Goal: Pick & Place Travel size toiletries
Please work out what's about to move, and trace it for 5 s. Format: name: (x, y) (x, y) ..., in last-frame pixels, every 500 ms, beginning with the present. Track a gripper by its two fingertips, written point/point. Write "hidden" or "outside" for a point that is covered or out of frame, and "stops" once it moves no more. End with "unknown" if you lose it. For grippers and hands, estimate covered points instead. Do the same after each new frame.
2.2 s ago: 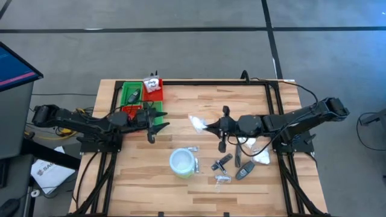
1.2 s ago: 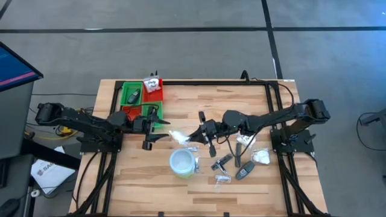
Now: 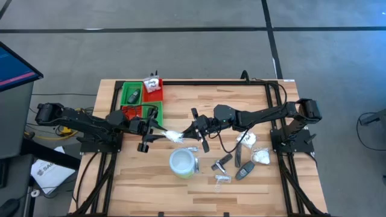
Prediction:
white plastic packet: (173, 136) (173, 135) (174, 134) (177, 123) (172, 107) (162, 93) (156, 89) (152, 89) stops
robot's left gripper: (167, 131)/(166, 136) (167, 132)/(167, 132) (168, 130)/(168, 130) (171, 121)/(171, 121) (167, 102)/(167, 102) (156, 89)/(156, 89) (148, 88)/(148, 88) (147, 87)/(147, 87) (147, 87)/(147, 87) (149, 85)/(149, 86) (145, 83)/(149, 85)
robot's right gripper: (179, 136)/(179, 136) (180, 137)/(179, 136) (185, 138)/(183, 132) (192, 137)/(190, 128) (195, 139)/(194, 131) (195, 143)/(194, 136) stops

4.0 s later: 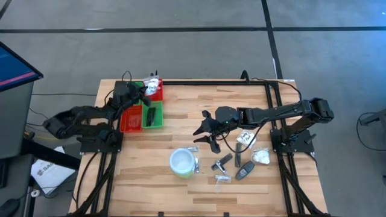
small silver nail clipper: (221, 167) (221, 167) (221, 167) (221, 167) hidden hidden hidden hidden hidden hidden (201, 139)
robot's left gripper: (147, 87)/(147, 87) (149, 85)/(149, 86) (145, 83)/(149, 85) (142, 76)/(148, 79) (160, 99)/(163, 105) (167, 116)/(168, 122) stops
robot's right gripper: (194, 141)/(193, 136) (194, 141)/(193, 136) (194, 141)/(193, 136) (197, 145)/(196, 139) (208, 157)/(207, 152) (218, 170)/(219, 165) (222, 174)/(224, 167) (222, 174)/(226, 167) (225, 170)/(226, 168) (220, 163)/(220, 161) (204, 142)/(204, 141)

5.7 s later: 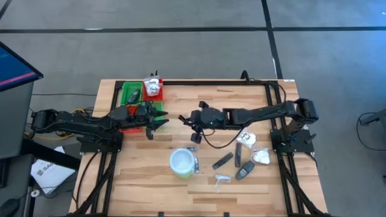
small silver nail clipper: (183, 120) (180, 116) (181, 116) (181, 116) (176, 114) (166, 110) (157, 107) (144, 105) (136, 110) stops
robot's left gripper: (168, 113)/(169, 119) (170, 112)/(171, 118) (179, 110)/(180, 116) (182, 113)/(182, 116) (182, 114)/(182, 114) (178, 113)/(178, 113) (158, 106)/(158, 106) (145, 102)/(145, 102) (136, 108)/(137, 108) (137, 111)/(137, 111) (135, 110)/(139, 112)
robot's right gripper: (184, 122)/(185, 121) (181, 118)/(182, 117) (182, 119)/(182, 117) (182, 119)/(183, 117) (182, 121)/(183, 117) (187, 123)/(188, 116) (189, 122)/(190, 116) (191, 121)/(193, 116) stops

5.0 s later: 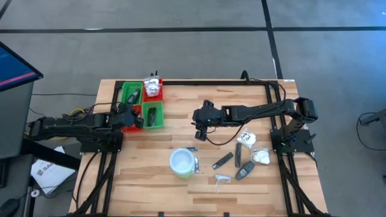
large dark nail clipper: (223, 161) (223, 161) (223, 161) (223, 161) (223, 161) (222, 160) (221, 156) (219, 151) (217, 146) (215, 141) (214, 139)
robot's left gripper: (135, 110)/(139, 112) (144, 109)/(147, 112) (147, 112)/(150, 115) stops
robot's right gripper: (192, 122)/(193, 118) (200, 131)/(201, 126) (209, 146)/(211, 141) (225, 159)/(225, 154) (228, 164)/(229, 159) (226, 164)/(227, 160) (225, 159)/(226, 154) (225, 154)/(225, 152) (222, 153)/(222, 152) (215, 139)/(215, 139) (215, 136)/(215, 136)

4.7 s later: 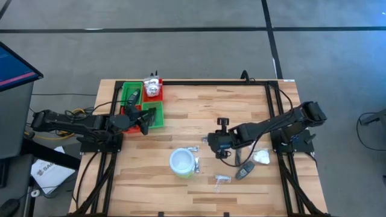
large dark nail clipper: (214, 139) (213, 139) (213, 139) (213, 139) (213, 137) (213, 135) (208, 130) (198, 123) (189, 122) (184, 125) (183, 126)
robot's left gripper: (149, 111)/(152, 113) (150, 111)/(152, 114) (150, 111)/(152, 114) (150, 111)/(152, 114) (151, 113)/(154, 115) (152, 112)/(155, 115) (160, 114)/(162, 118) (173, 116)/(174, 120) (178, 118)/(179, 124) (182, 119)/(183, 128) (183, 126)/(183, 127)
robot's right gripper: (213, 136)/(213, 136) (216, 138)/(217, 136) (217, 142)/(218, 133) (218, 144)/(218, 134) (218, 141)/(218, 136) (216, 137)/(216, 137) (212, 130)/(212, 130) (201, 125)/(201, 125) (192, 123)/(192, 123) (187, 127)/(187, 127) (186, 125)/(186, 125)

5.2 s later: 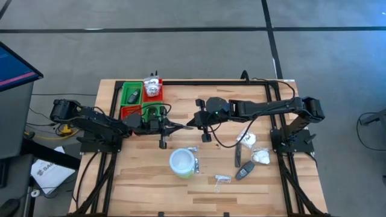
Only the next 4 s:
large dark nail clipper: (182, 126) (174, 118) (159, 110) (152, 110) (151, 112) hidden hidden hidden hidden
robot's left gripper: (183, 127)/(183, 127) (179, 121)/(179, 122) (161, 107)/(161, 107) (155, 103)/(155, 103) (154, 105)/(154, 105) (153, 104)/(156, 107) (153, 103)/(157, 109) (155, 106)/(159, 112) (156, 106)/(160, 112)
robot's right gripper: (186, 124)/(186, 124) (191, 121)/(191, 115) (196, 122)/(196, 116) (198, 123)/(199, 118) (203, 127)/(203, 122) (212, 131)/(213, 127) (214, 134)/(216, 130) (205, 150)/(206, 145) (212, 171)/(212, 166)

